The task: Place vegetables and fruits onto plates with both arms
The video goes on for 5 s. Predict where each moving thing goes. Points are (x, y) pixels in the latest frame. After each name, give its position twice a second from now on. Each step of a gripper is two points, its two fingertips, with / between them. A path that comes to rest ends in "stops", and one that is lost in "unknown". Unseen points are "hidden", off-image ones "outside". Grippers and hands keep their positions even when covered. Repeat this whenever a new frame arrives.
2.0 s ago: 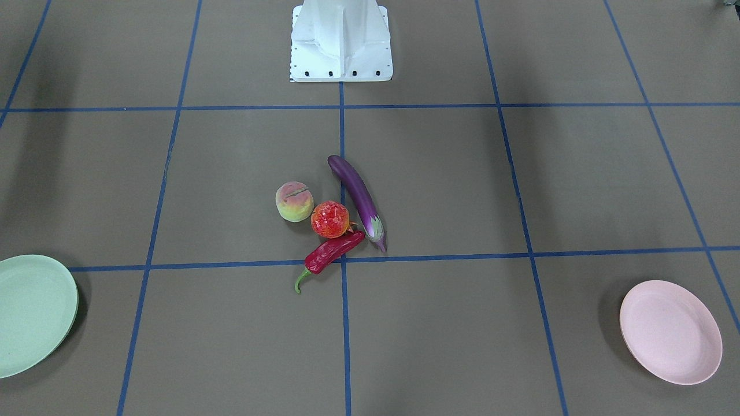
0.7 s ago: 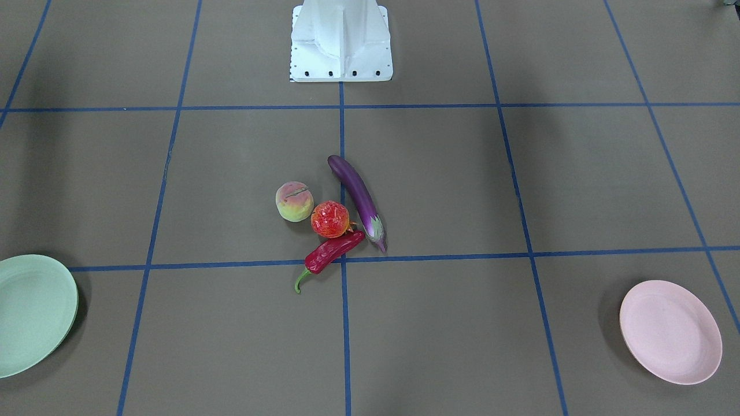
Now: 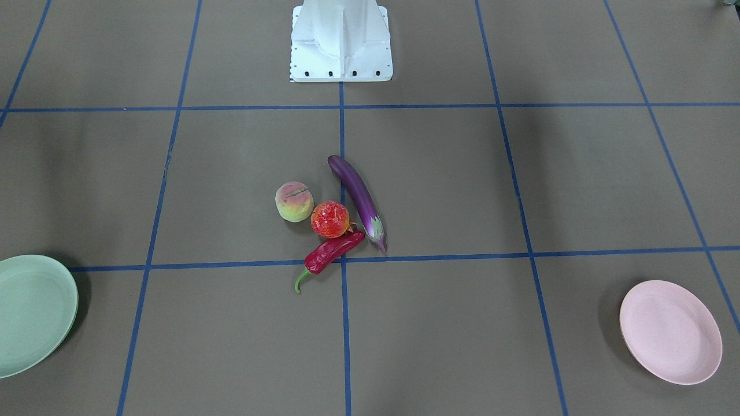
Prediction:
yellow-pink peach: (294, 201) (294, 201) (294, 201) (294, 201) (294, 201) (294, 203) (267, 219) (225, 243) (123, 282) (18, 321) (19, 316)
robot's right gripper: outside (126, 163)/(79, 189) (272, 172)/(229, 193) (306, 184)/(267, 203) (310, 186)/(273, 204) (308, 192)/(273, 208) (312, 196)/(281, 208) (250, 227)/(214, 243) (84, 282)/(40, 308) (26, 306)/outside (34, 306)/outside

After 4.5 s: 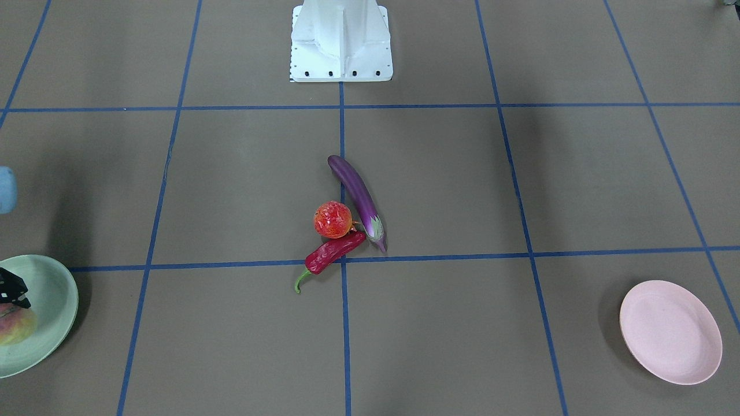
yellow-pink peach: (12, 324) (20, 315) (28, 307) (31, 307) (30, 312) (28, 314) (24, 317) (21, 321) (19, 321) (19, 317) (19, 309)
red pomegranate: (333, 220) (333, 220) (333, 220) (333, 220) (333, 220) (335, 217) (297, 238) (235, 273) (103, 301) (40, 310) (24, 307)
robot's right gripper: (26, 306)/outside (37, 307)/outside (158, 294)/(108, 315) (307, 256)/(261, 267) (358, 223)/(315, 230) (356, 215)/(317, 222) (351, 219)/(316, 227) (261, 264)/(220, 280) (112, 296)/(69, 321) (49, 293)/(9, 315) (24, 288)/outside

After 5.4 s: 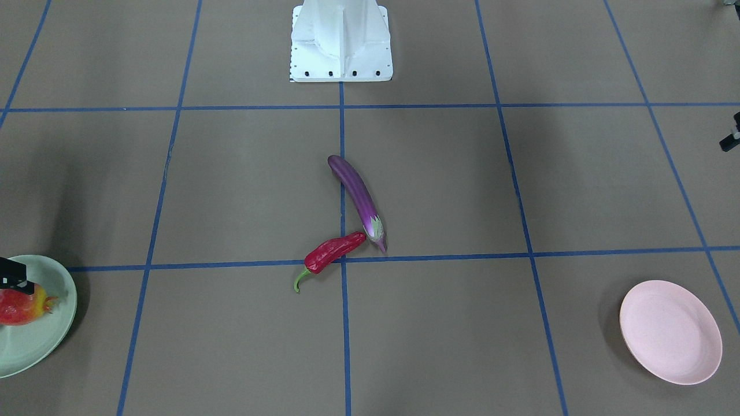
yellow-pink peach: (20, 304) (13, 305) (6, 306) stops
red pomegranate: (13, 305) (26, 297) (38, 288) stops
purple eggplant: (358, 201) (358, 201) (358, 201) (358, 201) (358, 201) (381, 206) (403, 212) (483, 245) (597, 296) (685, 333) (702, 333)
robot's left gripper: outside/(718, 152) (673, 190)/(632, 177) (531, 202)/(486, 199) (418, 192)/(375, 198) (383, 191)/(344, 200) (364, 199)/(337, 206) (384, 194)/(367, 196) (510, 252)/(489, 250) (658, 331)/(637, 326) (685, 332)/(665, 327) (697, 331)/(648, 319)
robot's right gripper: (29, 291)/outside outside outside outside outside stops

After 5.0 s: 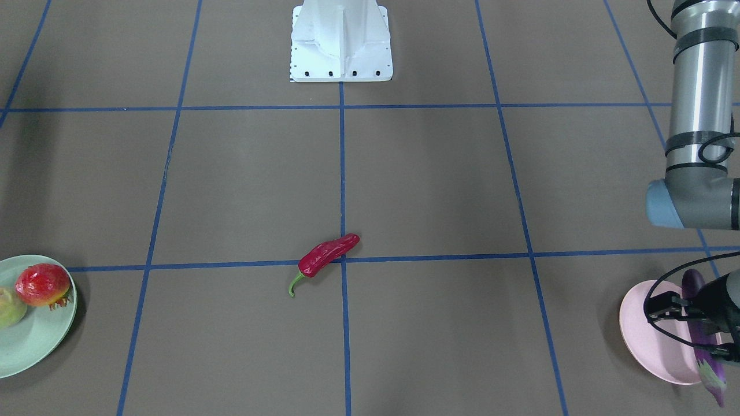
purple eggplant: (703, 333) (684, 331) stops
red chili pepper: (324, 257) (324, 257) (324, 257) (324, 257) (325, 259) (328, 267) (332, 274) (401, 294) (511, 321) (600, 338) (636, 329)
robot's left gripper: (695, 331)/(645, 320) (612, 318)/(563, 308) (474, 284)/(429, 270) (382, 259)/(340, 242) (354, 260)/(314, 244) (348, 255)/(311, 240) (337, 256)/(323, 251) (358, 275)/(347, 271) (480, 315)/(468, 309) (621, 320)/(608, 317) (685, 314)/(659, 307)

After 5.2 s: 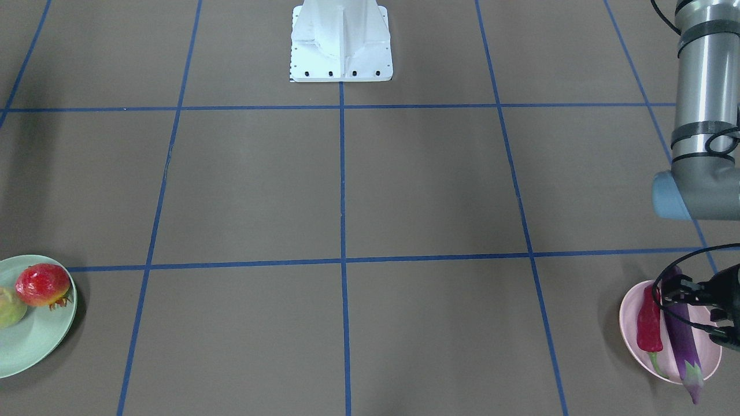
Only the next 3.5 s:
robot's left gripper: (700, 317)/(664, 305) (733, 317)/(680, 302) outside/(733, 248) outside/(736, 159) outside/(738, 130) outside outside outside

